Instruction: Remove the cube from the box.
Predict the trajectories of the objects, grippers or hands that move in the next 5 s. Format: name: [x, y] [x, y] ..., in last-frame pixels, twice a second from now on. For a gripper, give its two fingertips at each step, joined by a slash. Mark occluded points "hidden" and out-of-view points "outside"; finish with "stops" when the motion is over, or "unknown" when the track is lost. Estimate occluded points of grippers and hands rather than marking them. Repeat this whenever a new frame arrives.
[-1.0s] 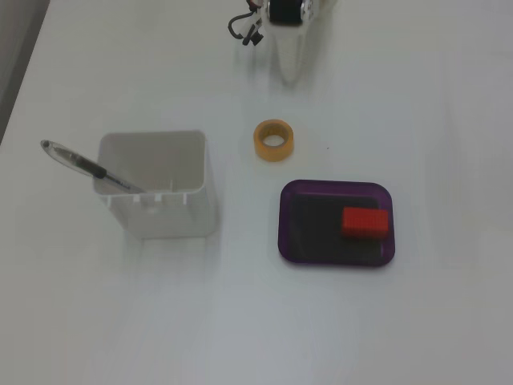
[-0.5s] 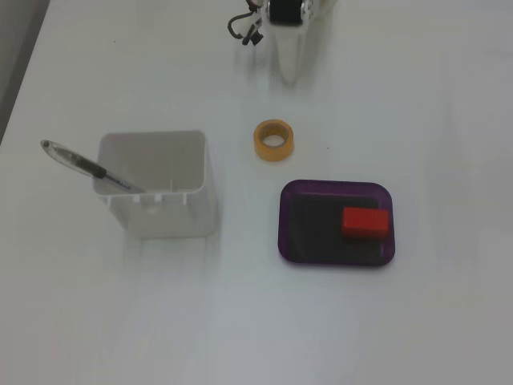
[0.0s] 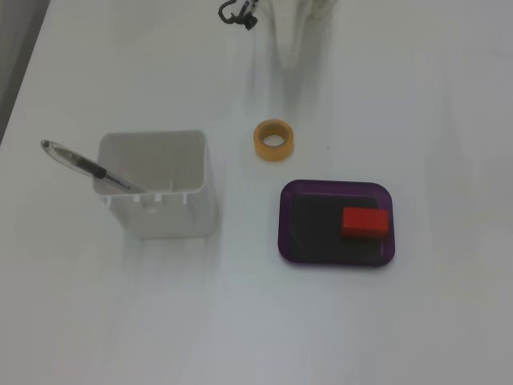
red block: [365, 223] [365, 223] [365, 223] [365, 223] [365, 223] [365, 223] [365, 223] [365, 222] [364, 217] [373, 177] [378, 137]
gripper: [283, 57]/[283, 57] [308, 70]/[308, 76] [396, 151]/[396, 163] [387, 191]/[386, 214] [364, 208]/[361, 230] [368, 214]/[366, 237] [365, 213]/[365, 226] [365, 214]/[365, 226] [365, 213]/[365, 219] [376, 166]/[376, 172] [371, 126]/[372, 133]

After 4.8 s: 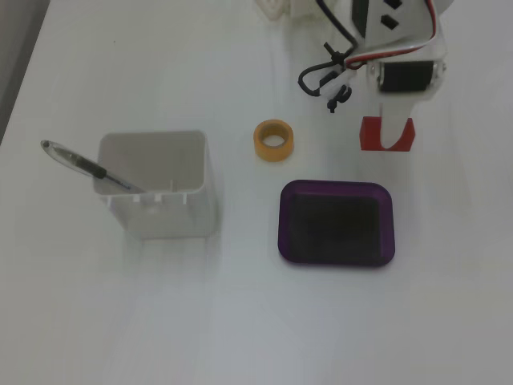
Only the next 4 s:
red block: [387, 134] [363, 142] [362, 149] [360, 148] [358, 144] stops
gripper: [382, 133]/[382, 140] [364, 138]/[365, 144] [362, 145]/[362, 151] [369, 115]/[372, 137] [348, 53]/[348, 67] [321, 33]/[318, 47] [318, 60]/[315, 67] [307, 74]/[303, 82] [305, 75]/[305, 76]

